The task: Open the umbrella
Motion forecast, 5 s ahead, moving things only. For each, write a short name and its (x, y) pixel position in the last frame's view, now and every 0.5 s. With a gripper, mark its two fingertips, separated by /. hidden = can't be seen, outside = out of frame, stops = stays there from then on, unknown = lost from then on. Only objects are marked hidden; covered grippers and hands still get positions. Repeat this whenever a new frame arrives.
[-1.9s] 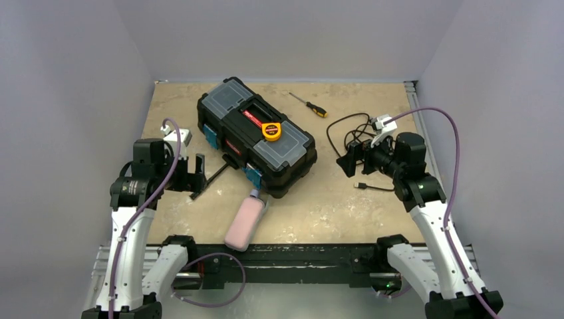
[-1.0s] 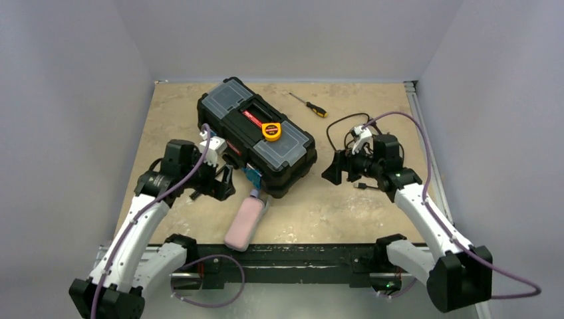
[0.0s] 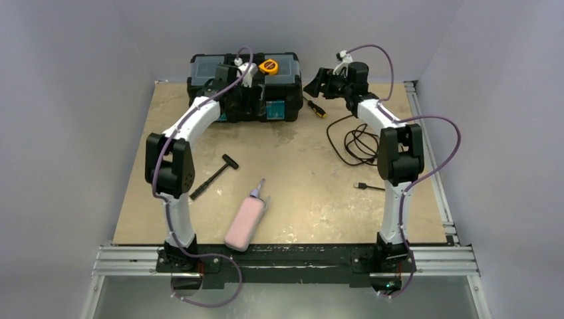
pink umbrella case: (245, 224) (245, 224) (245, 224) (245, 224) (266, 194) (291, 171) (297, 167) (301, 172) (303, 175) (305, 177) (307, 179)
lavender folding umbrella: (247, 219) (247, 219) (247, 219) (247, 219) hidden (293, 165) (293, 165) (297, 170) (300, 173) (301, 175) (303, 177)
robot's left gripper: (243, 106)/(263, 110) (227, 104)/(246, 115) (235, 193)/(229, 220) (238, 219)/(221, 241) (259, 196)/(251, 221) (248, 131)/(265, 147) (244, 165)/(259, 177) (260, 171)/(269, 183) (271, 183)/(275, 190) (280, 176)/(282, 183) (284, 177)/(285, 180)
robot's right gripper: (304, 88)/(317, 88) (311, 102)/(325, 99) (320, 152)/(332, 137) (322, 150)/(337, 137) (325, 147)/(341, 137) (327, 138)/(344, 129) (293, 172)/(306, 159) (301, 179)/(306, 170) (310, 184)/(312, 175) stops

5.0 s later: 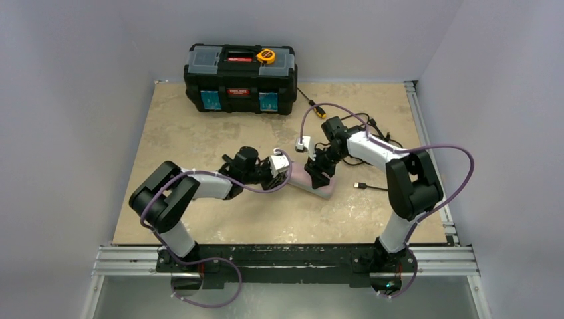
robot's left gripper: (284, 177)/(285, 180) (284, 177)/(285, 179) (284, 179)/(284, 179) (294, 187)/(294, 187) (292, 185)/(293, 186) (274, 178)/(279, 185) (284, 175)/(288, 181) (288, 172)/(291, 177) (283, 175)/(286, 179) (287, 176)/(289, 181) (290, 177)/(290, 177)
robot's right gripper: (313, 187)/(315, 177) (315, 188)/(316, 178) (314, 188)/(316, 178) (310, 187)/(315, 180) (300, 179)/(307, 175) stops

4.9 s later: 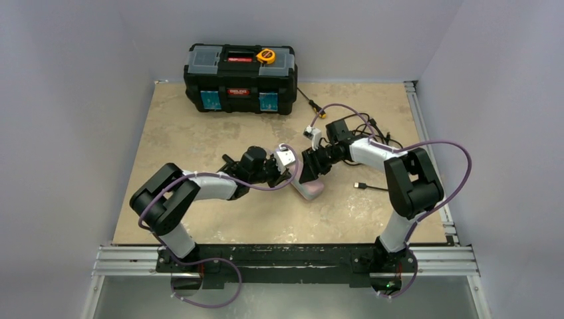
lavender folding umbrella: (299, 173) (296, 171) (300, 167) (296, 170) (297, 170) (297, 167) (303, 162) (306, 169) (306, 174) (306, 173) (306, 169)
robot's left gripper: (290, 176)/(290, 176) (295, 188)/(295, 188) (287, 184)/(287, 184) (280, 188)/(280, 188) (281, 183)/(281, 183) (278, 184)/(278, 184) (276, 188)/(276, 188) (275, 176)/(281, 187) (287, 189)/(289, 198) (288, 198)/(288, 198) (284, 186)/(284, 186)
robot's right gripper: (300, 182)/(306, 178) (297, 178)/(305, 176) (296, 168)/(310, 170) (308, 177)/(308, 153) (308, 185)/(294, 166) (303, 175)/(297, 167) (304, 167)/(299, 157) (311, 179)/(305, 170) (311, 184)/(305, 176) (311, 184)/(305, 175) (305, 174)/(303, 164)

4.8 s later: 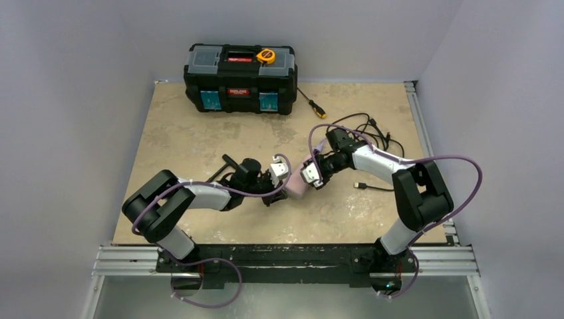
pink umbrella case: (302, 175) (303, 167) (303, 164) (300, 167) (297, 167) (298, 169) (298, 169) (294, 168) (289, 172) (288, 175) (287, 177)
robot's left gripper: (286, 196)/(286, 196) (281, 176)/(281, 176) (273, 168)/(273, 168) (275, 170)/(275, 170) (274, 173)/(274, 173) (292, 182)/(292, 182) (281, 171)/(288, 177) (248, 161)/(257, 168) (248, 164)/(259, 169) (259, 156)/(267, 157) (257, 167)/(264, 167)
robot's right gripper: (308, 182)/(303, 172) (300, 167)/(301, 158) (294, 169)/(300, 157) (304, 175)/(311, 161) (303, 172)/(304, 171) (300, 173)/(301, 172) (299, 172)/(303, 170) (299, 172)/(303, 169) (288, 182)/(291, 178) (281, 193)/(285, 184) (279, 185)/(283, 176)

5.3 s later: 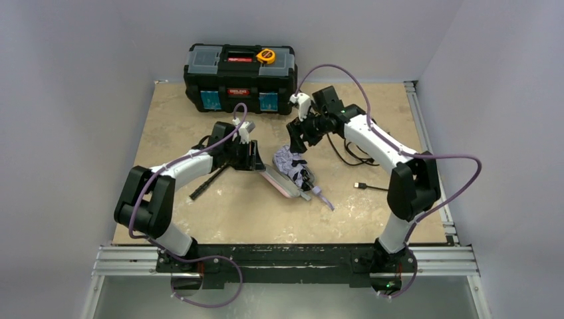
pink umbrella case: (285, 178) (285, 178) (285, 175) (282, 172) (282, 172) (294, 152) (316, 115) stops
lavender folding umbrella: (295, 169) (295, 169) (291, 168) (275, 153) (254, 191) (288, 176) (308, 142) (266, 157) (260, 176) (258, 179) (256, 182)
robot's left gripper: (256, 168)/(264, 168) (256, 168)/(264, 168) (252, 163)/(262, 165) (215, 144)/(229, 145) (174, 139)/(192, 132) (182, 149)/(198, 143) (186, 141)/(205, 149) (233, 152)/(236, 184) (250, 156)/(243, 182) (251, 159)/(242, 184) (239, 169)/(237, 177)
robot's right gripper: (290, 151)/(300, 142) (288, 172)/(300, 161) (288, 166)/(289, 165) (277, 136)/(280, 132) (247, 203)/(249, 199) (290, 165)/(293, 162) (309, 141)/(312, 138) (262, 160)/(263, 158) (256, 177)/(256, 176) (251, 182)/(250, 180) (269, 189)/(268, 177)

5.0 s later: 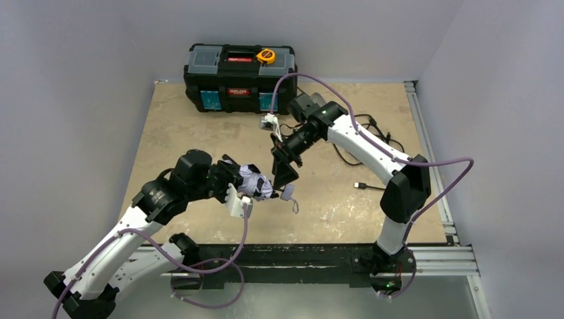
lavender folding umbrella: (256, 182) (254, 180) (252, 170) (267, 166) (301, 183) (290, 187) (288, 186) (286, 182) (284, 178) stops
robot's left gripper: (238, 169)/(236, 177) (237, 171)/(235, 180) (232, 163)/(231, 172) (215, 154)/(216, 163) (196, 140)/(204, 167) (272, 178)/(273, 204) (283, 187)/(284, 194) (274, 173)/(273, 182) (267, 170)/(266, 180) (266, 169)/(264, 179) (262, 167)/(260, 176)
robot's right gripper: (273, 188)/(272, 175) (282, 194)/(280, 180) (286, 189)/(287, 185) (320, 175)/(319, 170) (357, 187)/(357, 183) (346, 192)/(346, 188) (348, 191)/(348, 186) (335, 197)/(335, 183) (323, 189)/(324, 172) (323, 192)/(323, 181) (322, 193)/(323, 178)

